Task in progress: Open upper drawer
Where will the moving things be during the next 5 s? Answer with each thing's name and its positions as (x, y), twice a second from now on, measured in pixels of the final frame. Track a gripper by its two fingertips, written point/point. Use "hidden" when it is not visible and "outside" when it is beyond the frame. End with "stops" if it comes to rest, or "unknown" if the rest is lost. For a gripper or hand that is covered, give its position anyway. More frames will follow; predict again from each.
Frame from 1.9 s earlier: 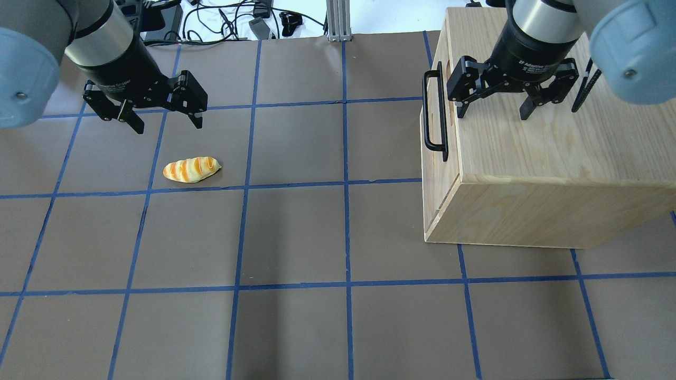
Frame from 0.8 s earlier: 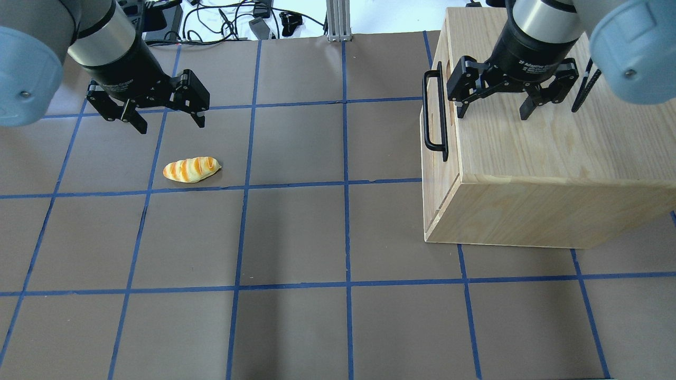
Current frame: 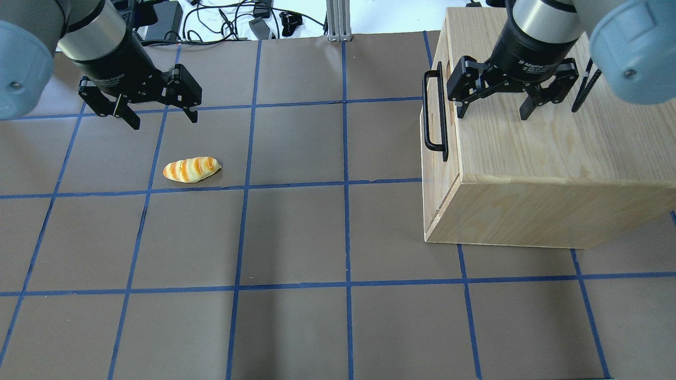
robot's left gripper: (141, 126)/(194, 119) (150, 118)/(200, 109) (207, 109)/(255, 98) (274, 107)/(320, 94) (323, 110)/(368, 93) (351, 112)/(395, 96) (370, 117)/(414, 101) (379, 119)/(423, 102) (386, 123)/(431, 107) (389, 124)/(433, 109) (389, 127)/(433, 112)

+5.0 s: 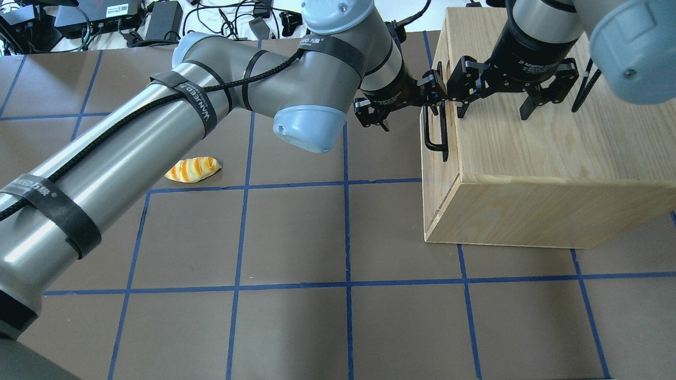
wooden drawer with black handle: (522, 114) (522, 114) (520, 114) (515, 114) (509, 114) (497, 114) (482, 113) (468, 113) (453, 113) (435, 112) (422, 112)
robot's left gripper: (389, 127)/(433, 112) (388, 127)/(432, 113) (383, 123)/(428, 110) (376, 121)/(421, 110) (371, 116)/(415, 106) (357, 107)/(401, 98) (343, 102)/(387, 94) (329, 96)/(372, 87) (316, 90)/(359, 81) (305, 86)/(347, 78) (290, 81)/(332, 73)

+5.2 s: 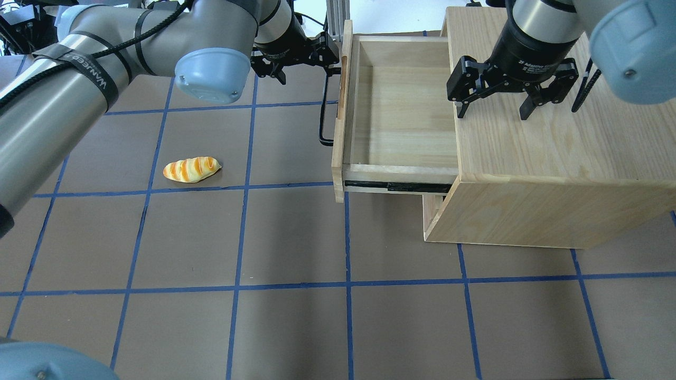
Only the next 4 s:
robot's left gripper: (286, 80)/(328, 72) (281, 79)/(322, 72) (272, 80)/(313, 72) (260, 78)/(303, 70) (202, 72)/(248, 67) (162, 91)/(211, 87) (155, 109)/(204, 106) (149, 113)/(201, 111) (143, 113)/(196, 112)

